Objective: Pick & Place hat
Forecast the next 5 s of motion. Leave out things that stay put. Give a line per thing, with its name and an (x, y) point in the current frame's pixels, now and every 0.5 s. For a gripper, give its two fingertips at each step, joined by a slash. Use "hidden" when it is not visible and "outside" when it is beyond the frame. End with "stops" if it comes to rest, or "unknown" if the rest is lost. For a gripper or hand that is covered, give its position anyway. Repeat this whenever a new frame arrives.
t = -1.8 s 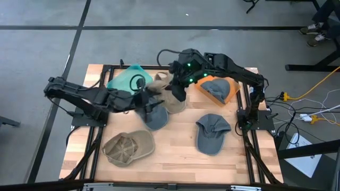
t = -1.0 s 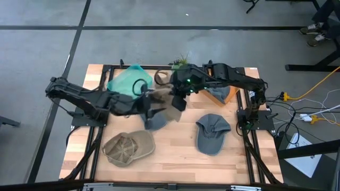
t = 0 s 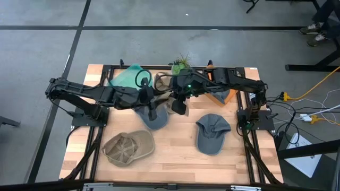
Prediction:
tan baseball cap: (170, 105) (168, 103) (157, 95) (145, 87) (136, 80) (132, 80) (133, 82) (134, 84) stops
robot's left gripper: (166, 94)/(167, 99) (164, 89)/(164, 90) (156, 86)/(156, 86) (138, 77)/(138, 77) (123, 74)/(123, 74) (121, 76)/(121, 76) (125, 82)/(125, 82) (129, 87)/(129, 87) (130, 89)/(132, 90) (133, 90)/(137, 93) (139, 90)/(142, 93)
robot's right gripper: (168, 94)/(169, 93) (168, 96)/(169, 93) (171, 102)/(174, 95) (185, 94)/(190, 84) (187, 90)/(192, 81) (187, 89)/(193, 80) (187, 89)/(192, 80) (186, 89)/(192, 80) (186, 89)/(192, 80) (186, 89)/(192, 80) (188, 96)/(191, 86)

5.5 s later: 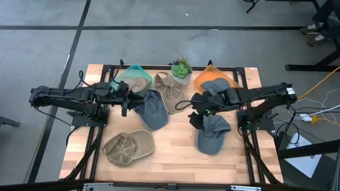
tan baseball cap: (170, 92) (170, 92) (170, 92) (170, 92) (170, 94) (172, 96) (172, 96) (171, 95) (169, 97) (167, 103) (166, 104)
robot's left gripper: (145, 99)/(145, 103) (152, 106)/(152, 110) (157, 108)/(158, 112) (158, 106)/(158, 110) (158, 105)/(158, 109) (157, 105)/(158, 110) (149, 95)/(149, 99) (154, 105)/(153, 108) (164, 98)/(164, 101) (169, 90)/(170, 93) (168, 86)/(168, 89)
robot's right gripper: (188, 116)/(192, 108) (184, 113)/(190, 111) (185, 106)/(191, 104) (179, 104)/(185, 103) (180, 103)/(181, 103) (188, 101)/(188, 101) (193, 97)/(193, 97) (191, 93)/(191, 93) (185, 99)/(185, 99) (183, 103)/(183, 102) (183, 104)/(183, 103)

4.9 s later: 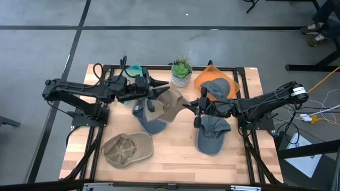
tan baseball cap: (166, 104) (166, 104) (166, 103) (166, 103) (165, 101) (150, 93) (138, 80) (133, 78) (129, 76) (124, 74) (125, 78)
robot's left gripper: (169, 83)/(169, 87) (150, 92)/(151, 96) (150, 85)/(151, 94) (159, 89)/(160, 97) (161, 88)/(162, 88) (154, 83)/(154, 84) (138, 66)/(139, 66) (126, 58)/(126, 58) (122, 59)/(122, 60) (119, 59)/(120, 59) (120, 65)/(121, 65)
robot's right gripper: (183, 104)/(183, 104) (182, 104)/(183, 104) (182, 104)/(182, 103) (182, 103)/(182, 103) (182, 104)/(183, 102) (183, 111)/(186, 105) stops

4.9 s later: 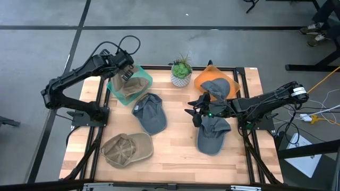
tan baseball cap: (124, 77) (128, 81) (132, 85) (132, 87) (131, 87) (130, 88) (131, 88) (131, 88) (132, 88) (133, 88) (134, 89)
robot's left gripper: (119, 63)/(120, 63) (123, 67)/(124, 67) (131, 74)/(131, 75) (136, 80)/(136, 80) (125, 70)/(125, 71) (126, 78)/(126, 78) (130, 78)/(130, 79) (124, 69)/(124, 69) (131, 79)/(132, 79) (139, 91)/(139, 92) (139, 93)/(142, 97)

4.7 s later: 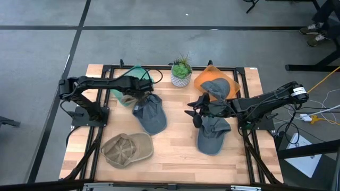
blue baseball cap: (212, 134) (212, 134) (212, 134) (212, 134) (212, 134) (212, 134) (210, 134) (206, 135) (200, 136) (187, 121) (174, 106)
robot's left gripper: (139, 92)/(140, 93) (139, 92)/(143, 98) (138, 87)/(142, 92) (149, 94)/(150, 101) (149, 98)/(150, 105) (147, 102)/(147, 109) (147, 102)/(147, 110) (147, 101)/(147, 109) (147, 99)/(148, 107) (151, 96)/(151, 104) (155, 90)/(157, 98)
robot's right gripper: (185, 111)/(188, 105) (185, 112)/(187, 106) (185, 112)/(188, 106) (199, 121)/(203, 117) (217, 140)/(222, 139) (219, 146)/(225, 146) (220, 139)/(226, 139) (212, 143)/(218, 142) (209, 140)/(209, 140) (198, 115)/(199, 114) (193, 98)/(193, 98)

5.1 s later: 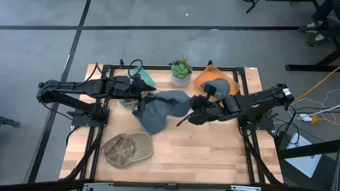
blue baseball cap: (171, 103) (167, 102) (166, 98) (157, 95) (161, 95) (165, 95) (165, 94) (166, 94) (170, 94) (182, 89) (207, 71)
robot's left gripper: (156, 90)/(158, 98) (160, 89)/(162, 98) (161, 85)/(161, 85) (158, 85)/(158, 85) (165, 85)/(165, 85) (166, 83)/(166, 83) (164, 83)/(165, 83) (164, 83)/(164, 83) (164, 85)/(164, 86) (161, 84)/(162, 89) (160, 82)/(161, 88)
robot's right gripper: (191, 98)/(191, 98) (185, 99)/(186, 98) (185, 97)/(185, 96) (181, 94)/(185, 86) (164, 92)/(168, 82) (162, 93)/(166, 85) (164, 92)/(169, 84) (163, 88)/(168, 82) (167, 86)/(168, 85) (189, 79)/(189, 79) (223, 58)/(223, 58)

